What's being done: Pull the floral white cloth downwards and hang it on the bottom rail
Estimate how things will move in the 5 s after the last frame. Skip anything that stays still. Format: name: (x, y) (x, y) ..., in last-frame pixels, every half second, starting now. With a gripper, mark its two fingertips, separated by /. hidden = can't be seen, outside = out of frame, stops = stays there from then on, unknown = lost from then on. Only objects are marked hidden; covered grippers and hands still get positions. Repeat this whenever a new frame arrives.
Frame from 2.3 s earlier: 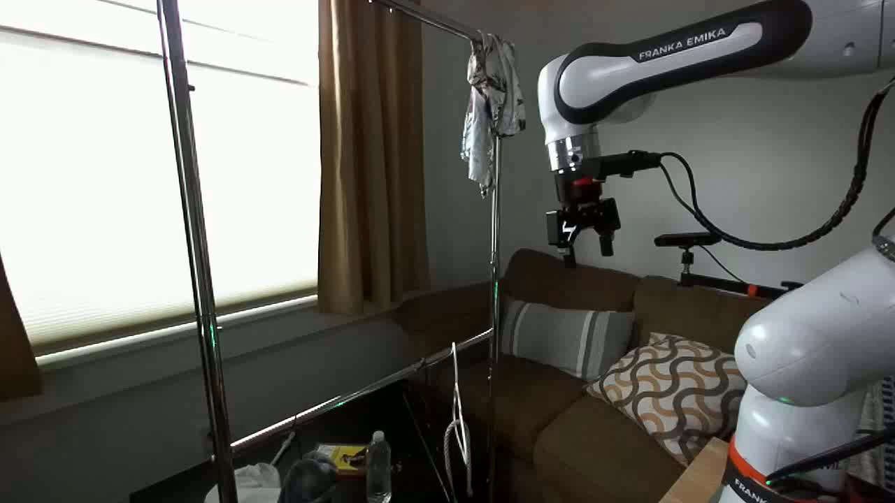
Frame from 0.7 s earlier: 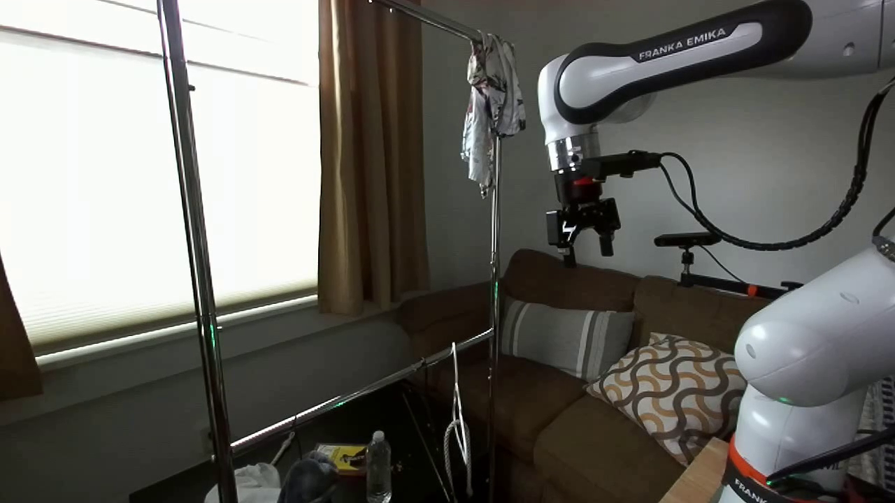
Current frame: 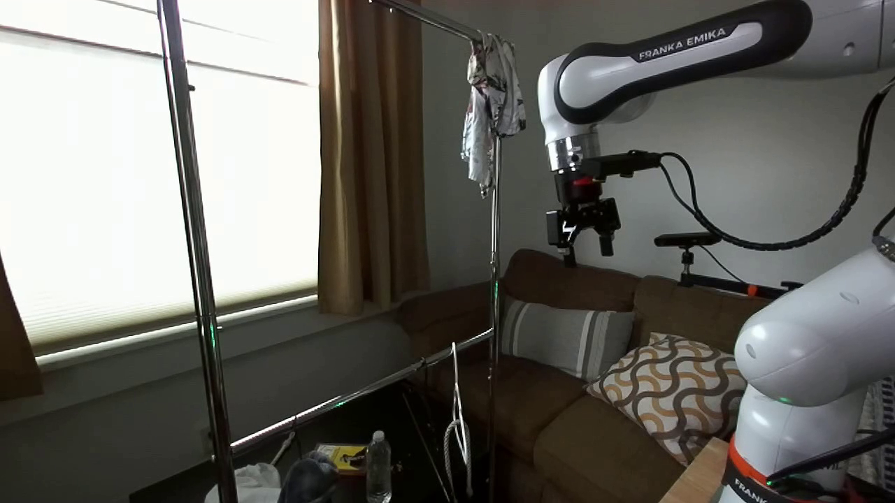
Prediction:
gripper: (607, 256)/(573, 268) (606, 256)/(573, 268) (569, 199)/(538, 196) (577, 144)/(556, 140) (569, 118)/(546, 109) (555, 96)/(531, 85) (532, 106)/(510, 98) (527, 112)/(508, 107) (522, 113)/(511, 111) (518, 120)/(517, 120) (540, 172)/(539, 172)

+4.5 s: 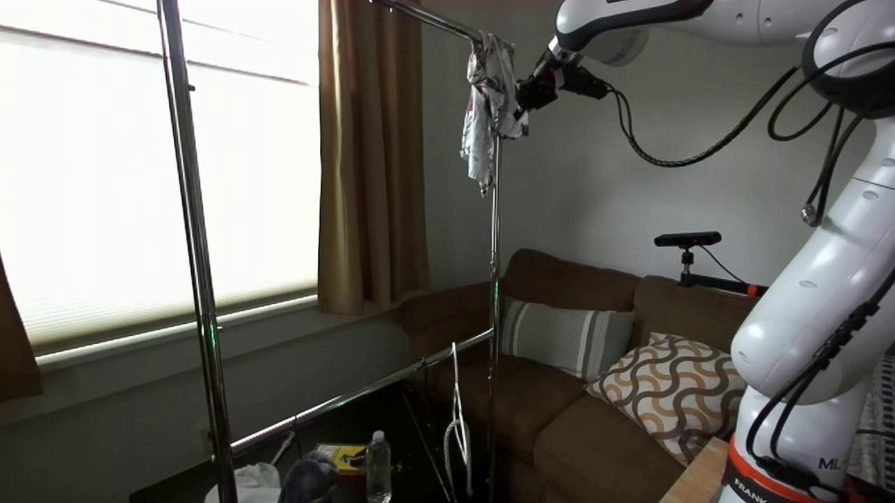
white floral cloth: (492, 106) (496, 101) (528, 246) (616, 374) (601, 312) (559, 301) (529, 270) (442, 251) (424, 239) (396, 255) (385, 265)
gripper: (518, 119)/(517, 118) (539, 167)/(538, 167) (571, 241)/(570, 241) (603, 245)/(603, 245) (605, 187)/(605, 187) (596, 191)/(595, 191) (537, 156)/(536, 156) (463, 109)/(462, 109) (436, 111)/(435, 111) (401, 113)/(400, 113) (387, 138)/(386, 138)

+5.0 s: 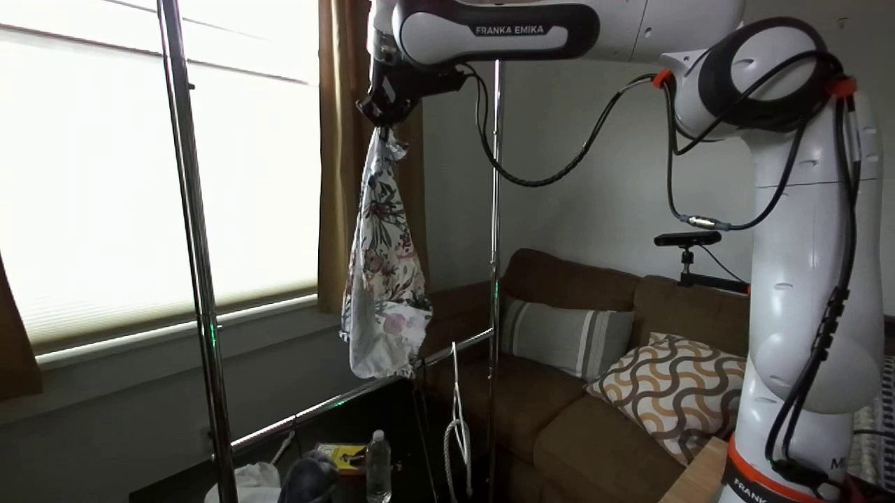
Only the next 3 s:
white floral cloth: (385, 265) (374, 264) (368, 298) (362, 335) (357, 372) (359, 394) (362, 416)
gripper: (387, 138)/(386, 138) (373, 137)/(372, 137) (358, 147)/(357, 147) (359, 176)/(358, 176) (375, 241)/(374, 241) (369, 262)/(368, 262) (387, 343)/(386, 343)

